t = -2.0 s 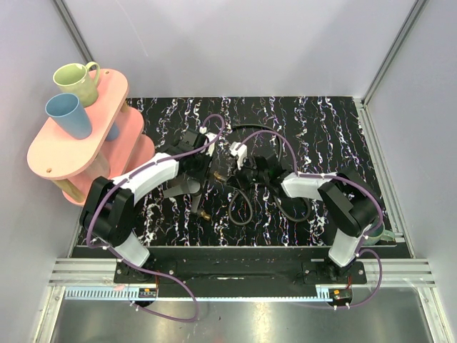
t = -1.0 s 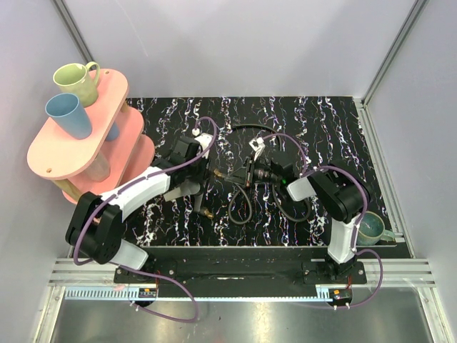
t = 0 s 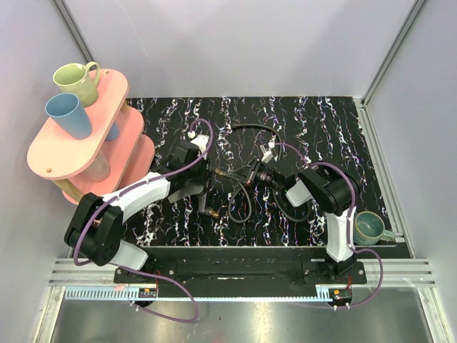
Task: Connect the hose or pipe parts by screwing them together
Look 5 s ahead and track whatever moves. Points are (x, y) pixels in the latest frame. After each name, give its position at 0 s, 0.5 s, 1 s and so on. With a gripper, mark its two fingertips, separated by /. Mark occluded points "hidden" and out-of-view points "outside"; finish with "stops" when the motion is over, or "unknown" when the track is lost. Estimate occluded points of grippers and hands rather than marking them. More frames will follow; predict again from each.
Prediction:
right gripper: (229, 172)/(228, 177) (229, 171)/(228, 175) (229, 170)/(228, 174) (229, 170)/(228, 175) (231, 171)/(232, 177) (236, 159)/(238, 165) (236, 157)/(238, 164) (230, 178)/(230, 187) (228, 179)/(227, 185) (226, 179)/(225, 185) (222, 181)/(221, 186)

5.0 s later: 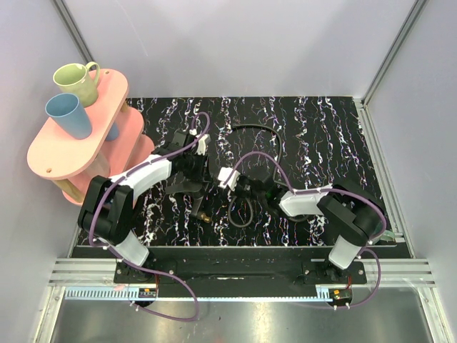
left gripper: (201, 178)/(211, 181) (203, 180)/(218, 180) (197, 172)/(213, 171) (197, 170)/(212, 171) (198, 176)/(212, 178) (197, 179)/(210, 182) stops
right gripper: (222, 182)/(221, 186) (223, 180)/(222, 185) (222, 178)/(222, 182) (232, 183)/(232, 188) (238, 181)/(238, 186) (239, 180)/(239, 184) (239, 180)/(238, 184) (233, 182)/(232, 187) (228, 185)/(227, 190) stops

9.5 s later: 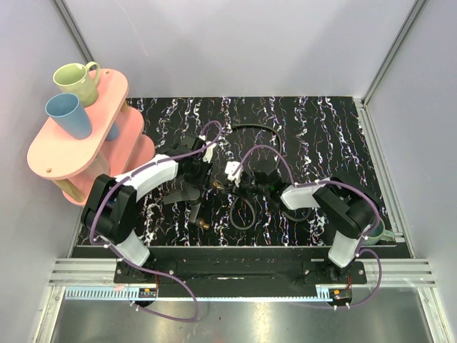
right gripper: (224, 186)/(224, 191) (223, 184)/(223, 188) (223, 182)/(223, 186) (221, 178)/(221, 182) (221, 177)/(222, 181) (232, 162)/(238, 169) (233, 164)/(240, 183) (229, 179)/(232, 194) (227, 184)/(226, 192) (223, 185)/(222, 190) (221, 186)/(220, 191)

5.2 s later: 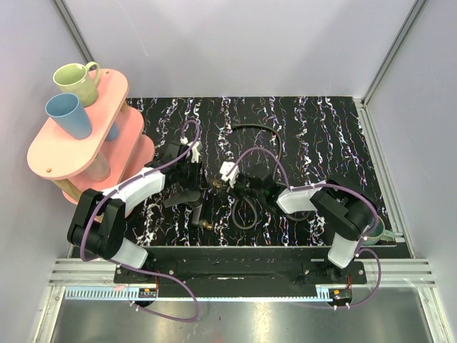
left gripper: (196, 186)/(206, 188) (197, 185)/(207, 185) (198, 183)/(209, 183) (198, 181)/(210, 181) (198, 180)/(212, 180) (198, 183)/(211, 183) (198, 184)/(211, 185) (198, 185)/(209, 186) (198, 186)/(209, 186) (197, 188)/(207, 189) (197, 189)/(207, 191)
right gripper: (224, 185)/(223, 190) (222, 178)/(222, 183) (221, 176)/(221, 180) (221, 176)/(221, 181) (221, 177)/(221, 181) (221, 177)/(221, 182) (221, 177)/(221, 182) (221, 177)/(221, 182) (222, 174)/(225, 180) (229, 158)/(230, 172) (229, 183)/(230, 196)

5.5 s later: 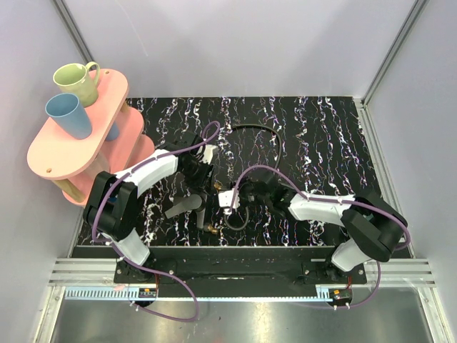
right gripper: (226, 187)/(224, 194) (224, 186)/(223, 192) (221, 187)/(220, 193) (222, 186)/(222, 191) (224, 178)/(224, 183) (220, 171)/(222, 176) (231, 144)/(225, 158) (225, 161)/(221, 174) (219, 178)/(217, 190) (212, 185)/(211, 193) (208, 186)/(208, 191)

